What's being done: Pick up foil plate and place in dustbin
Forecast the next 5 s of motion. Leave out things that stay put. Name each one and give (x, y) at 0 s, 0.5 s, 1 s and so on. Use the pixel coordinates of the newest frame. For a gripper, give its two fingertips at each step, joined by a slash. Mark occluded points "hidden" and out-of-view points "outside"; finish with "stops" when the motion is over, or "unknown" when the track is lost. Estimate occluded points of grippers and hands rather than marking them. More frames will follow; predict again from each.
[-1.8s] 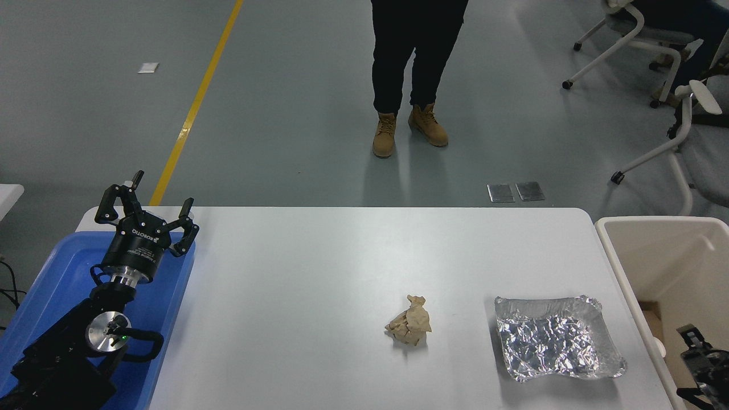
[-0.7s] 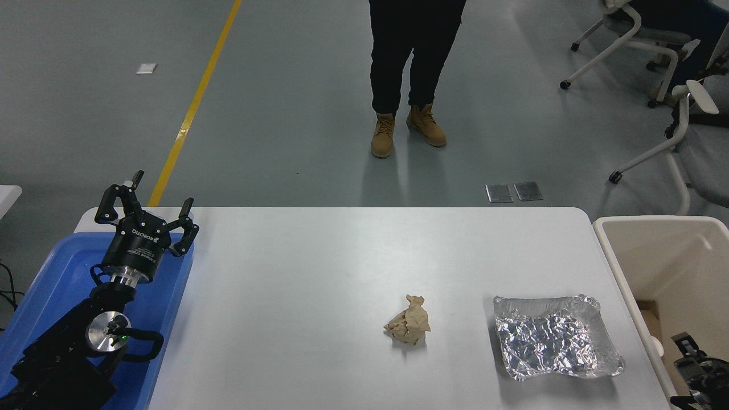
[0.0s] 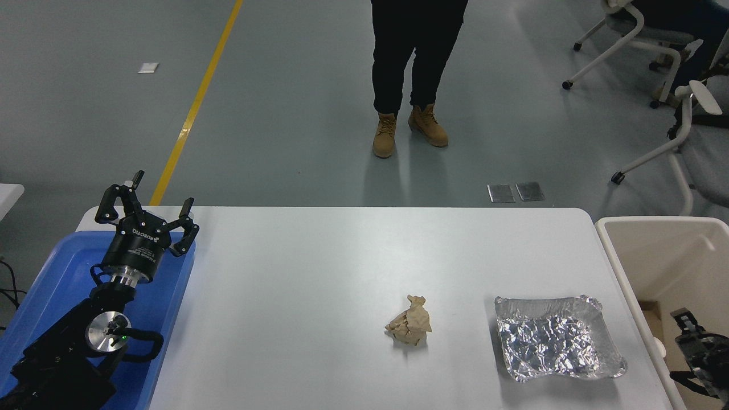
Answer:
crinkled foil plate: (557, 338) (557, 338) (557, 338) (557, 338) (557, 338) (557, 338) (557, 338) (557, 338) (557, 338) (555, 330) (555, 307)
robot's right gripper: (692, 328)/(722, 374) (705, 249)/outside (653, 178)/(701, 210) (607, 180)/(668, 201) (605, 179)/(674, 192) (627, 229)/(695, 237) (611, 280)/(669, 291) (601, 321)/(654, 336) (592, 330)/(638, 344) (599, 337)/(599, 337) (605, 311)/(605, 311)

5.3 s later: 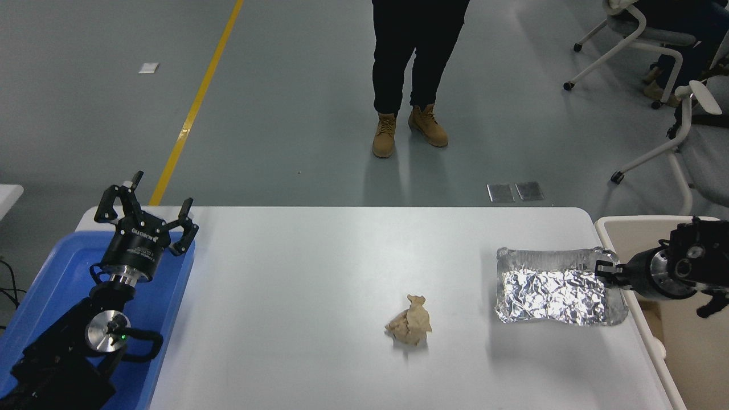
crinkled foil plate: (559, 286) (568, 221) (588, 142) (609, 117) (699, 73) (718, 129) (719, 220) (717, 267) (712, 290) hidden hidden
robot's right gripper: (611, 285)/(611, 285) (615, 220)/(615, 220) (641, 150)/(641, 150) (699, 114)/(699, 114) outside outside outside outside outside outside (696, 177)/outside

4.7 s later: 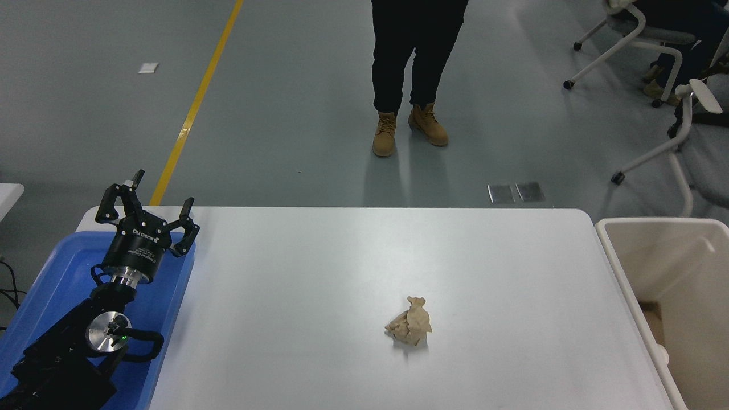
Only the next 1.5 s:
robot's right gripper: outside (654, 162)/(695, 196) (586, 154)/(635, 179) (566, 183)/(623, 203)

